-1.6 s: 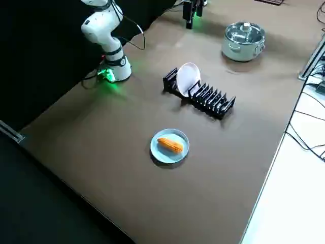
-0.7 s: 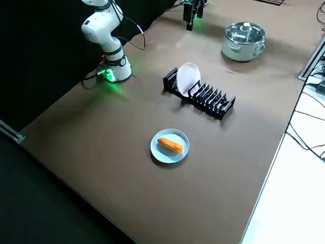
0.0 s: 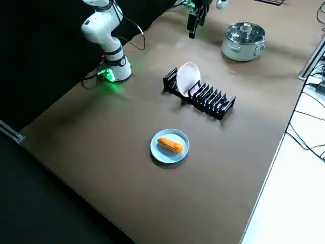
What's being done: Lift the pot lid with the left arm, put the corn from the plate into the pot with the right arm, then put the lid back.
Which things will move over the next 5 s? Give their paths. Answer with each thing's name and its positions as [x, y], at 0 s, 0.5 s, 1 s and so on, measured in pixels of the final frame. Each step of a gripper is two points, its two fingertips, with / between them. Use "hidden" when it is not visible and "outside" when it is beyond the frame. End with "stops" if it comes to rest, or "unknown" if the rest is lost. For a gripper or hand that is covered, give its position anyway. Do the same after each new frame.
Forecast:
orange corn cob: [170, 145] [170, 145] [170, 145] [170, 145] [170, 145] [173, 139] [176, 134] [182, 122] [199, 86] [216, 50] [231, 23]
glass pot lid: [245, 32] [245, 32] [245, 32] [245, 32] [245, 32] [249, 25] [254, 17] [257, 11] hidden hidden hidden
left gripper: [192, 38]/[201, 25] [179, 79]/[190, 67] [168, 117]/[180, 107] [164, 142]/[173, 133] [166, 145]/[173, 137] [169, 141]/[175, 134] [173, 137]/[178, 130] [180, 126]/[184, 120] [198, 90]/[201, 84] [216, 54]/[219, 48] [231, 28]/[234, 22]
right gripper: outside outside [244, 27]/[247, 21] [245, 30]/[247, 24] [243, 30]/[246, 25] [248, 22]/[250, 18] [252, 14]/[254, 11] [256, 8]/[257, 5] outside outside outside

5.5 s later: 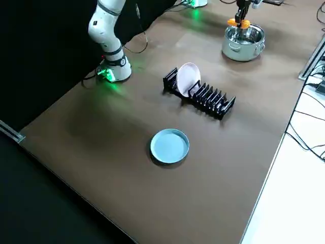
orange corn cob: [239, 23] [242, 34] [243, 39] [242, 41] stops
glass pot lid: hidden hidden hidden hidden hidden hidden hidden hidden [249, 25] [248, 28] [246, 31]
left gripper: [239, 27]/[241, 21] [241, 38]/[244, 32] [241, 42]/[246, 35] [240, 44]/[247, 35] [239, 46]/[247, 35] [237, 47]/[246, 35] [231, 45]/[241, 32] [217, 38]/[227, 26] [202, 32]/[213, 19] [195, 29]/[206, 16] [192, 32]/[204, 19]
right gripper: outside outside outside outside outside outside outside outside [247, 22]/[248, 18] [246, 25]/[247, 21] [244, 28]/[246, 24]

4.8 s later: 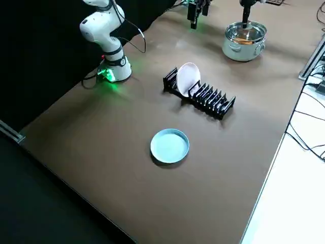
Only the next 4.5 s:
left gripper: [193, 28]/[205, 15] [191, 38]/[203, 25] [193, 44]/[205, 30] [188, 44]/[201, 31] [178, 42]/[194, 29] [173, 40]/[189, 27] [172, 38]/[187, 26] [170, 36]/[185, 25] [174, 38]/[189, 26] [179, 41]/[194, 28]

